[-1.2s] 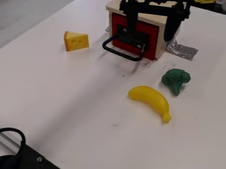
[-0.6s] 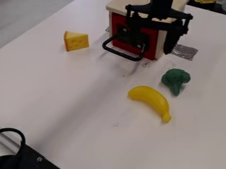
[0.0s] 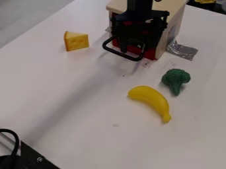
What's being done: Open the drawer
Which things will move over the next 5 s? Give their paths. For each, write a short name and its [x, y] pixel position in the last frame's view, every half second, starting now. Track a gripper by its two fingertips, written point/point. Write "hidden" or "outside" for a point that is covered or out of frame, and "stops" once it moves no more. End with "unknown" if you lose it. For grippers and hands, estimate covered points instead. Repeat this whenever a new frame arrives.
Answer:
red wooden drawer with black handle: [133, 37] [133, 37] [133, 37] [133, 37] [133, 37] [131, 38] [129, 41] [126, 44] [124, 48] [125, 49] [126, 49]
black robot gripper: [124, 53]/[153, 49] [117, 55]/[144, 50] [117, 58]/[141, 51] [116, 61]/[139, 51] [118, 62]/[129, 56] [115, 65]/[122, 60] [110, 69]/[117, 64] [105, 75]/[112, 70] [99, 83]/[107, 77] [101, 88]/[120, 80] [110, 74]/[135, 69]

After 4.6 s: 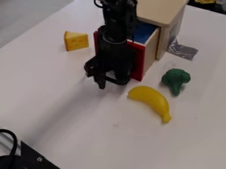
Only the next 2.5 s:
black robot gripper: [102, 89]/[123, 81] [111, 70]/[138, 66] [120, 49]/[155, 48] [127, 44]/[167, 54] [128, 48]/[169, 59] [128, 50]/[169, 60]

